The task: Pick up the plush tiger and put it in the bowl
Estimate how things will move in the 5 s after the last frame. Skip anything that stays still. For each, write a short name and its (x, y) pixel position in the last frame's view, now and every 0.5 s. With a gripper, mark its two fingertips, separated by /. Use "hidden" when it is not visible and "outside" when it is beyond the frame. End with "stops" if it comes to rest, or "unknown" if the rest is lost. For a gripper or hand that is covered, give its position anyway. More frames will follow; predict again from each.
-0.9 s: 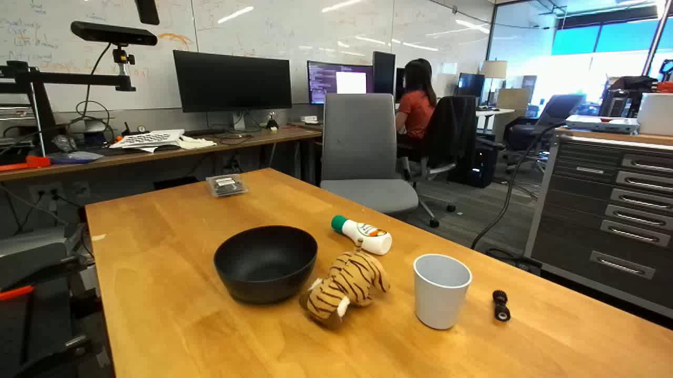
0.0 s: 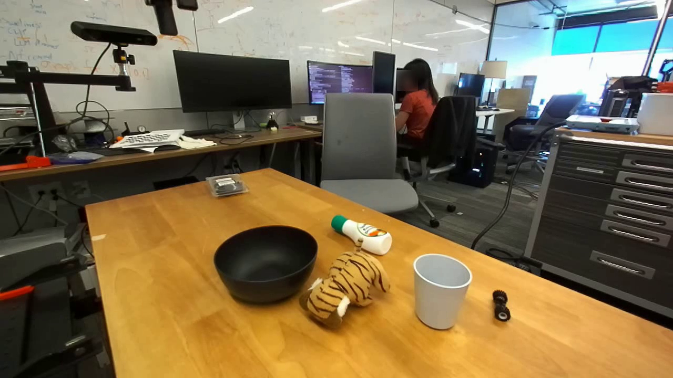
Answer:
plush tiger: (346, 286) (346, 286) (346, 286) (346, 286) (346, 286) (346, 286) (346, 286) (345, 291) (343, 294) (353, 275) (357, 197)
gripper: (189, 7)/(171, 32) (248, 39)/(234, 56) (307, 86)/(299, 93) (336, 142)/(332, 138) (346, 193)/(344, 182) (341, 231)/(342, 216) (337, 260)/(341, 242) (337, 281)/(343, 262) (338, 281)/(342, 272) (345, 259)/(346, 258) (359, 185)/(359, 184)

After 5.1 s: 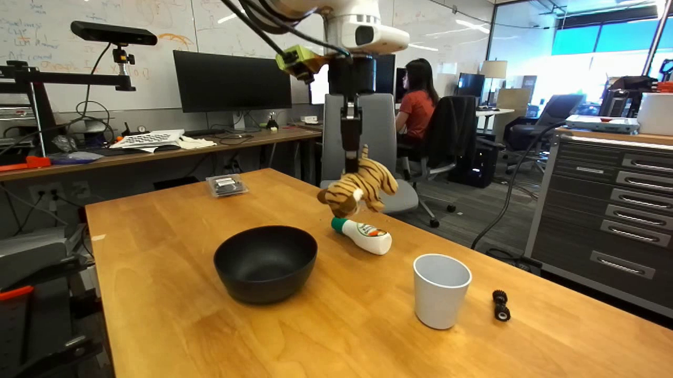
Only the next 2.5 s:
plush tiger: (357, 186) (315, 207) (272, 227) (234, 247) (252, 248) (271, 249)
gripper: (353, 173)/(353, 173) (298, 148)/(298, 148) (245, 208)/(245, 208) (236, 226)/(236, 224) (261, 207)/(259, 199) (299, 131)/(289, 130)

